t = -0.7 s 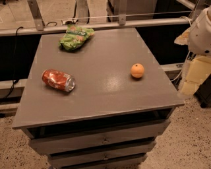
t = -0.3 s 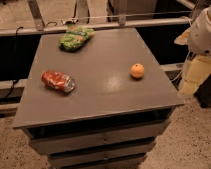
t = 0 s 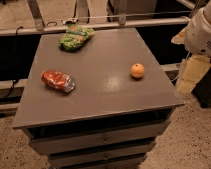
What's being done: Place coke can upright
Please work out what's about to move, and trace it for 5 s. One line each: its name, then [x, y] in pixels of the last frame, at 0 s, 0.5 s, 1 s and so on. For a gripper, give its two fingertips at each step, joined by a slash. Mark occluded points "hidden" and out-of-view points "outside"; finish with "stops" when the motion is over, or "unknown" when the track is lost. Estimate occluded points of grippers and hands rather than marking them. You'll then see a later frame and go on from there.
red coke can: [58, 81] [58, 81] [58, 81] [58, 81] [58, 81] [58, 81] [58, 81] [59, 80] [60, 73] [61, 61] [66, 45]
robot gripper: [180, 95]/[172, 41] [145, 88]/[142, 40] [116, 84]/[117, 40] [90, 82]/[95, 41] [65, 80]/[73, 41] [51, 86]/[63, 49] [46, 90]/[62, 56] [48, 90]/[62, 65] [51, 80]/[60, 63] [52, 66]/[60, 52] [54, 47]/[64, 35]

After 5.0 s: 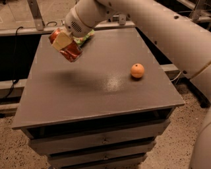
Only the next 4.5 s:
red coke can: [66, 45] [69, 44] [70, 49] [70, 56] [69, 63] [68, 69] [68, 73] [69, 77] [70, 78] [71, 79]
robot gripper: [54, 47]/[64, 35] [58, 45]/[66, 32] [60, 50]/[66, 37] [60, 58]/[66, 44] [61, 65]/[66, 51] [60, 71]/[65, 57] [60, 75]/[66, 61] [61, 80]/[66, 64] [73, 86]/[78, 58] [93, 89]/[98, 50]

